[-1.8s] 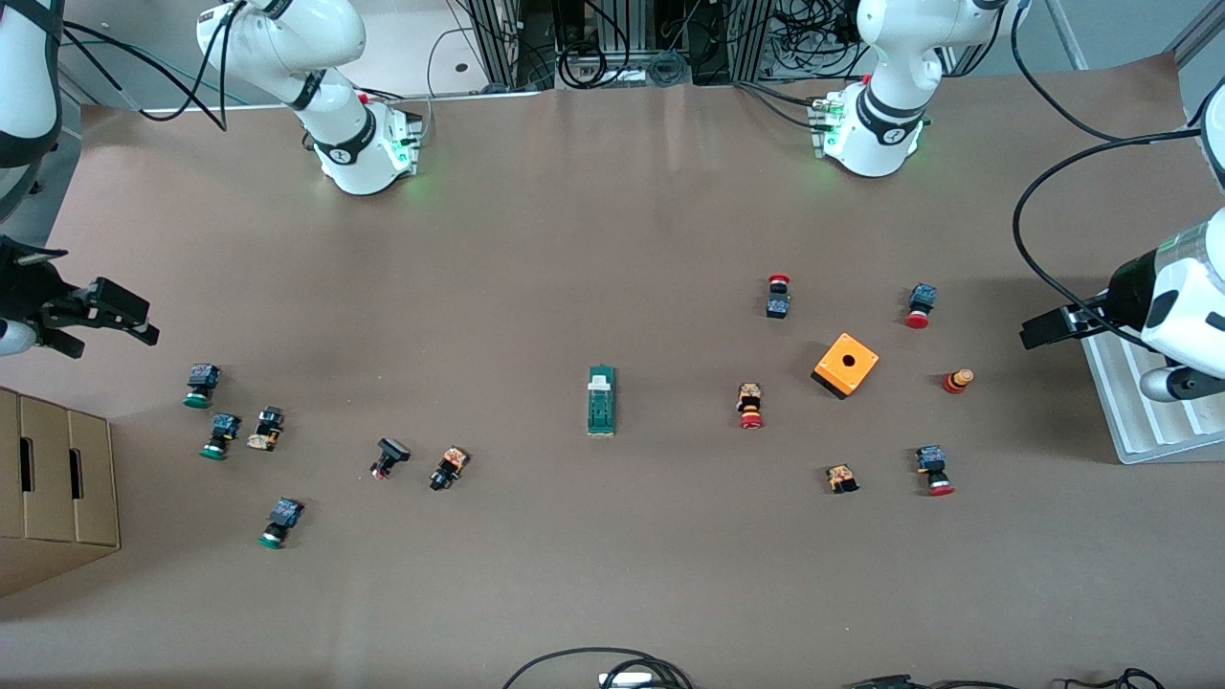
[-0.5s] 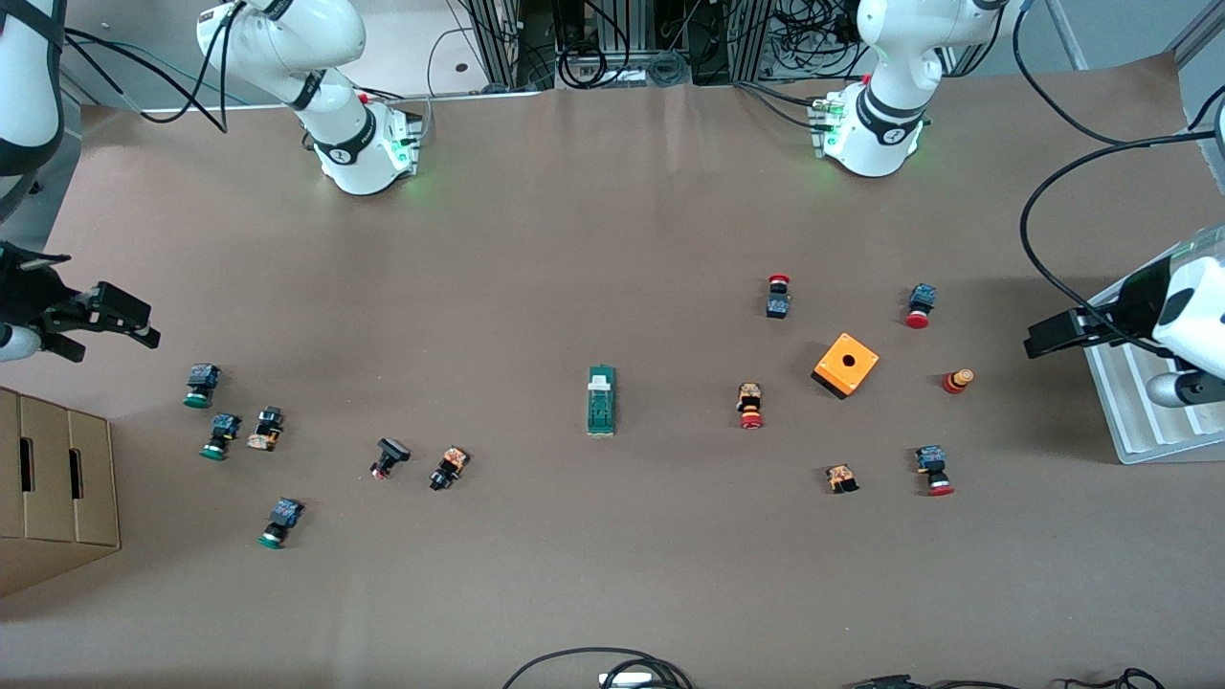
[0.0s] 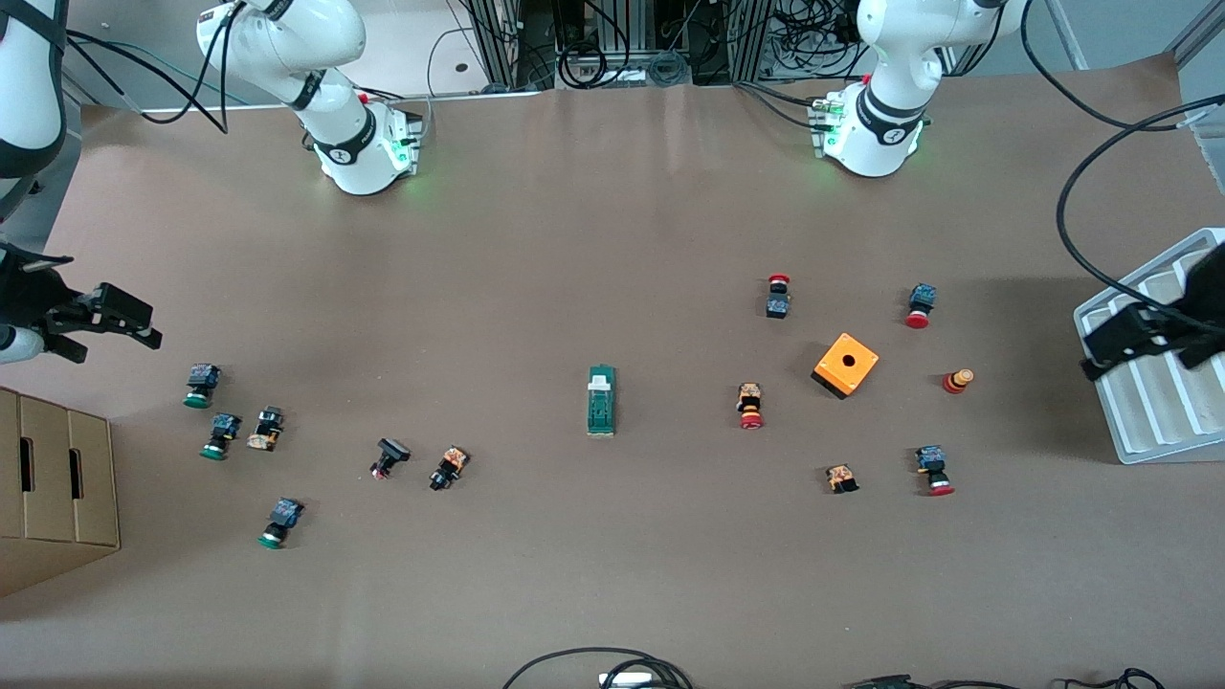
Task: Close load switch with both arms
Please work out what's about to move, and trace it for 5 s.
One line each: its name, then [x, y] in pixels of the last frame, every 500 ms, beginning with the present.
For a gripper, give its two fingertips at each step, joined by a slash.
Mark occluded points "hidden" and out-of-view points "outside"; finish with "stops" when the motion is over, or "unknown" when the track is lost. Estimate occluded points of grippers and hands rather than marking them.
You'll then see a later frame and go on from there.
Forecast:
robot's left gripper: [1087, 370]/[1174, 360] [1092, 379]/[1194, 386] [1093, 372]/[1192, 370] [1052, 371]/[1144, 367] [947, 350]/[1041, 352] [793, 307]/[882, 295] [674, 256]/[754, 238] [584, 219]/[652, 202] [557, 243]/[617, 228] [558, 294]/[613, 281] [562, 318]/[613, 308]
robot's right gripper: [88, 356]/[157, 343] [89, 356]/[157, 343] [89, 356]/[157, 343] [89, 356]/[158, 343] [89, 359]/[158, 346] [88, 361]/[157, 348] [110, 371]/[176, 359] [123, 377]/[190, 363] [190, 390]/[256, 375] [232, 393]/[296, 379] [272, 415]/[336, 399]

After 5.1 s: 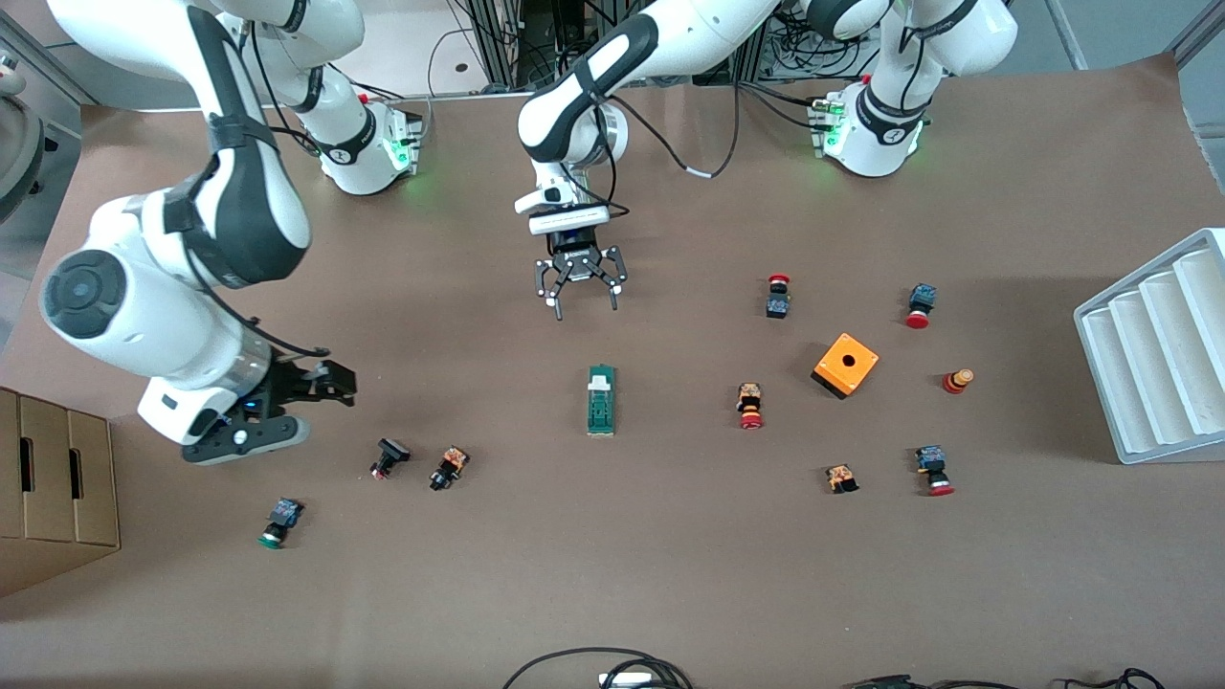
robot's left gripper: [563, 321]/[614, 311] [566, 326]/[615, 319] [563, 326]/[612, 320] [566, 332]/[615, 327] [577, 339]/[623, 333] [577, 343]/[624, 337] [579, 354]/[626, 348] [583, 363]/[630, 357] [575, 365]/[622, 361] stops
robot's right gripper: [288, 416]/[351, 401] [337, 417]/[396, 412] [426, 401]/[481, 413] [517, 364]/[557, 398] [567, 358]/[588, 405] [593, 366]/[610, 410] [599, 371]/[614, 411] stops

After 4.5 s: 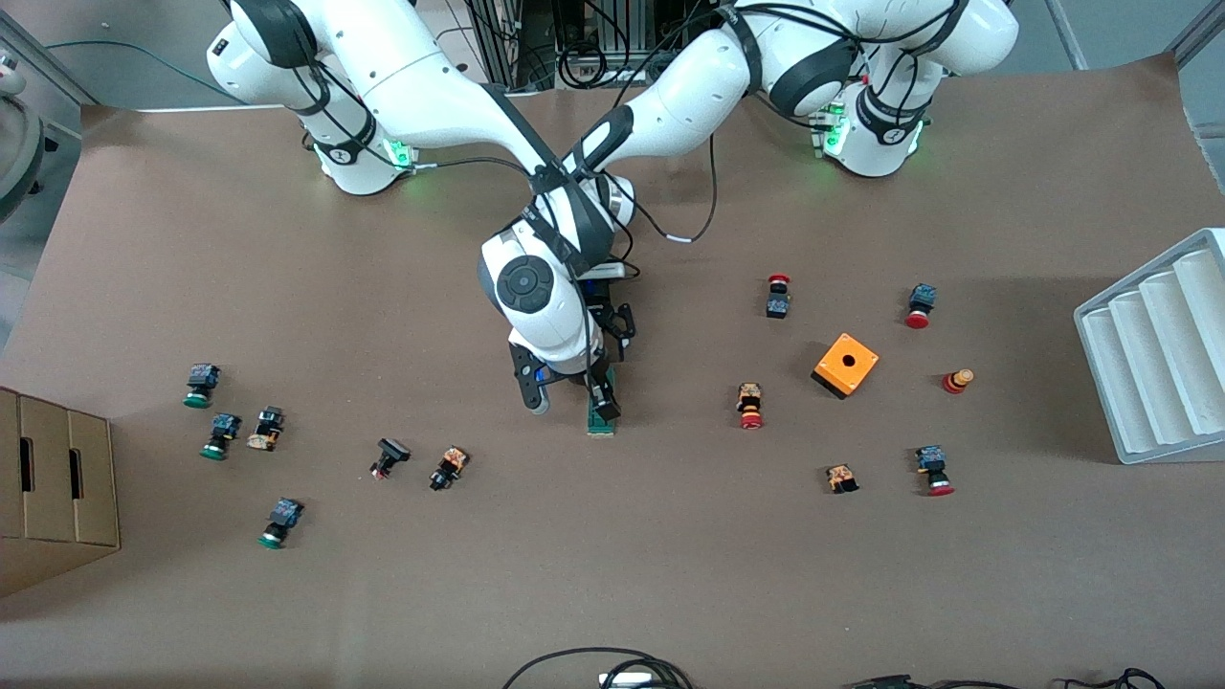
robot's right gripper: [601, 373]/[615, 412] [603, 372]/[616, 411] [600, 374]/[612, 410] [601, 378]/[611, 410] [603, 375]/[613, 404] [602, 376]/[611, 405] [601, 378]/[607, 396] [601, 379]/[607, 396] [600, 382]/[604, 396] [592, 402]/[595, 417] [594, 415]/[597, 430]

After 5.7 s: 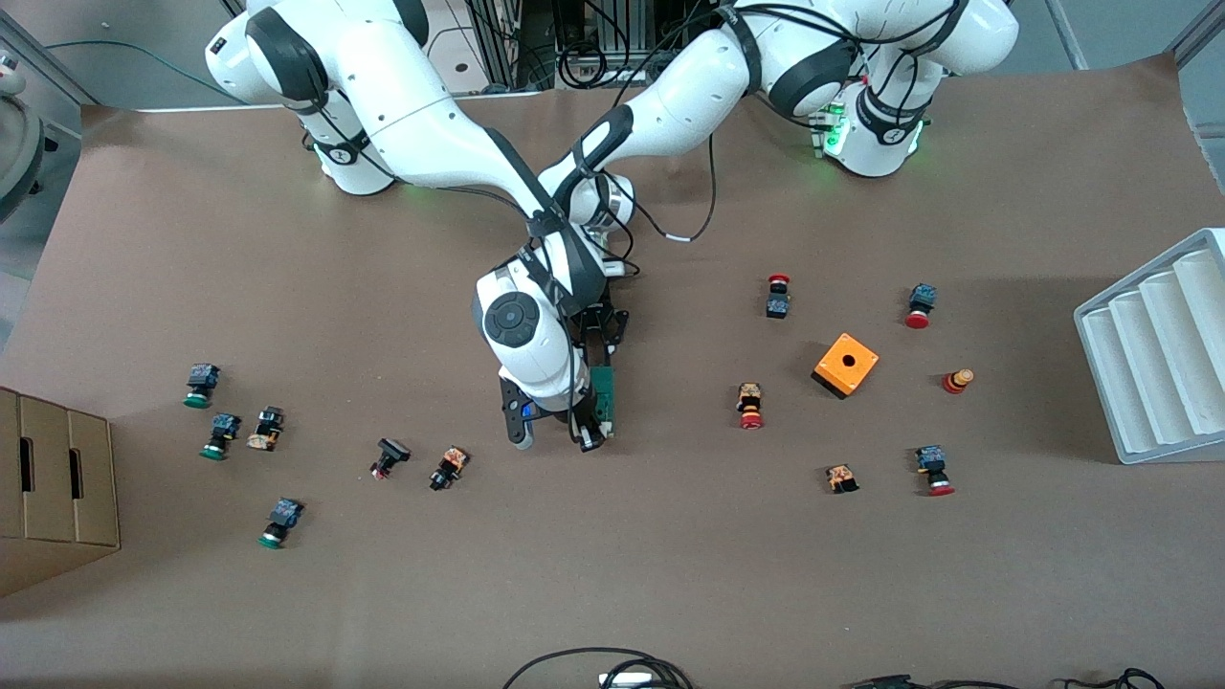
robot's left gripper: [588, 369]/[607, 368] [588, 369]/[607, 368] [586, 369]/[608, 367] [573, 364]/[620, 360] [570, 363]/[617, 357] [564, 355]/[613, 345] [560, 342]/[610, 327] [551, 320]/[604, 303] [555, 301]/[612, 283] [562, 294]/[623, 276] [600, 281]/[671, 264]
robot's right gripper: [597, 428]/[601, 443] [595, 432]/[599, 447] [559, 412]/[575, 458] [411, 354]/[449, 397] [220, 318]/[275, 337] [39, 307]/[110, 299] [51, 316]/[122, 304] [61, 313]/[132, 300] stops

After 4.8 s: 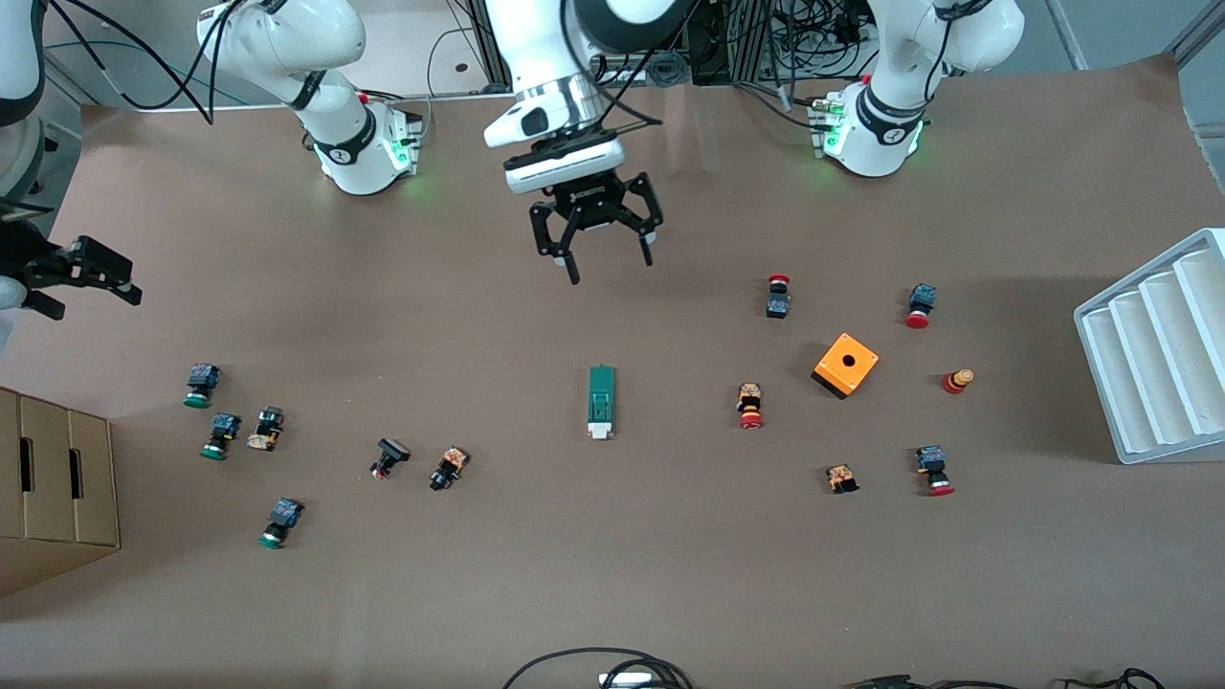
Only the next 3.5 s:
robot's left gripper: [579, 284]/[647, 267] [657, 291]/[735, 275] [751, 304]/[838, 294] [850, 321]/[939, 312] [961, 346]/[1039, 327] [1030, 345]/[1101, 319] [1052, 348]/[1124, 329] [1071, 343]/[1144, 323]

